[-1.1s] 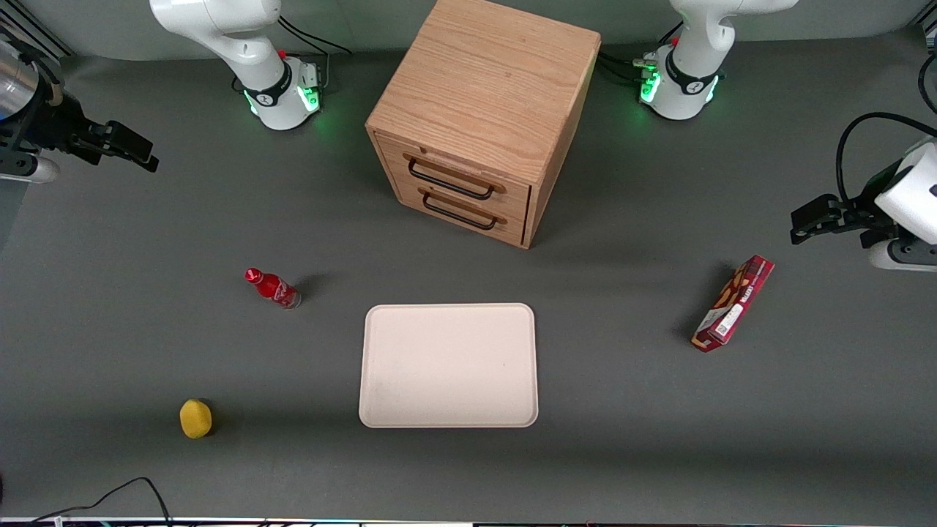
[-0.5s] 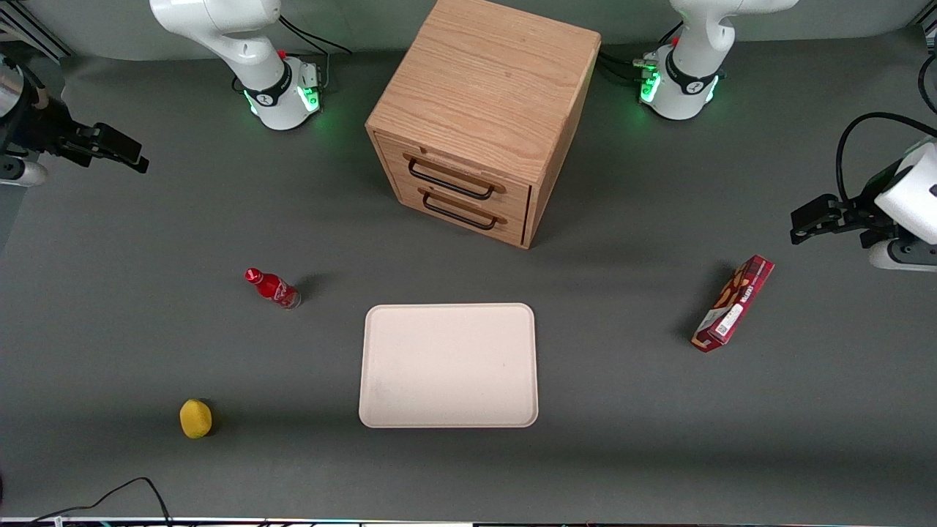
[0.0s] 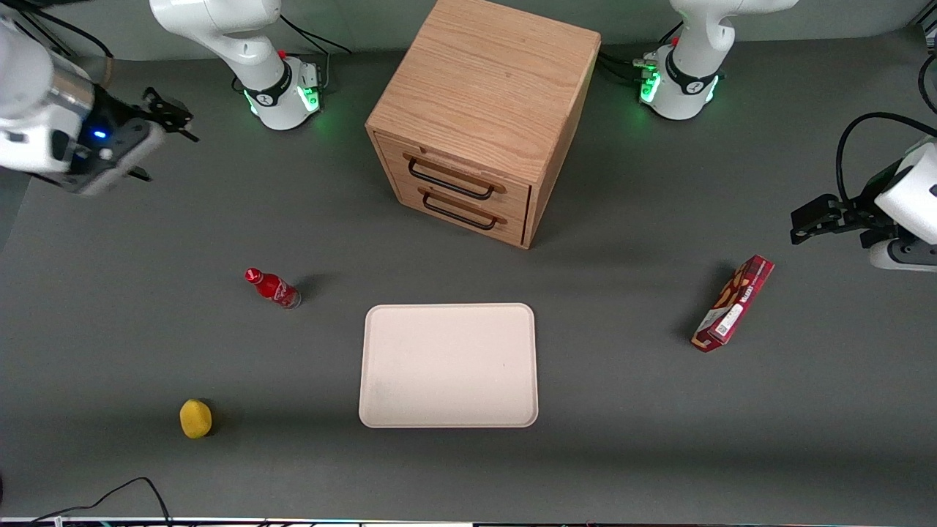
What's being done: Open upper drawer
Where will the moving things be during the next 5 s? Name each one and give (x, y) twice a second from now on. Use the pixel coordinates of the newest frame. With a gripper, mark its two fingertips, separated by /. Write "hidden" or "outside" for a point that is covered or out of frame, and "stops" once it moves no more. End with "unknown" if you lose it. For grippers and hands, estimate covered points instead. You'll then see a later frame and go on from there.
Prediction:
wooden upper drawer with black handle: (479, 122) (479, 122) (479, 122) (479, 122) (479, 122) (479, 122) (479, 122) (476, 128) (471, 139) (466, 151) (452, 181)
gripper: (152, 176)/(195, 139) (275, 193)/(304, 146) (380, 219)/(410, 177) (412, 211)/(439, 170) (421, 222)/(448, 184) (427, 224)/(454, 186) (432, 219)/(459, 181) (429, 222)/(456, 185) (428, 225)/(455, 188) (404, 256)/(434, 220) (379, 290)/(411, 253)

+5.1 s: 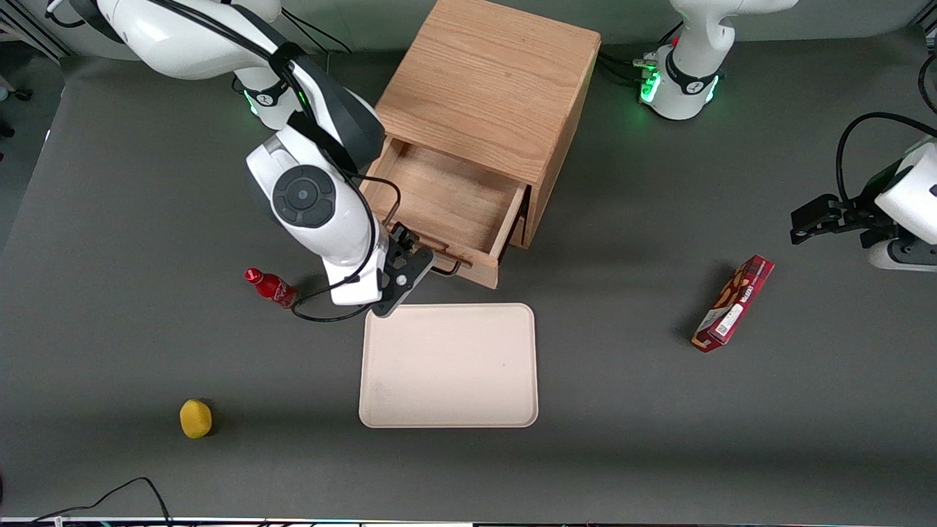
wooden upper drawer with black handle: (449, 186) (442, 203) (430, 227) (427, 236) stops
gripper: (378, 293)/(409, 257) (374, 313)/(405, 277) (352, 340)/(384, 302) (335, 348)/(367, 309) (328, 322)/(364, 280) (223, 207)/(285, 186) (223, 207)/(285, 186) (206, 197)/(270, 188) (204, 195)/(267, 188) (181, 186)/(243, 192) (119, 224)/(178, 231)

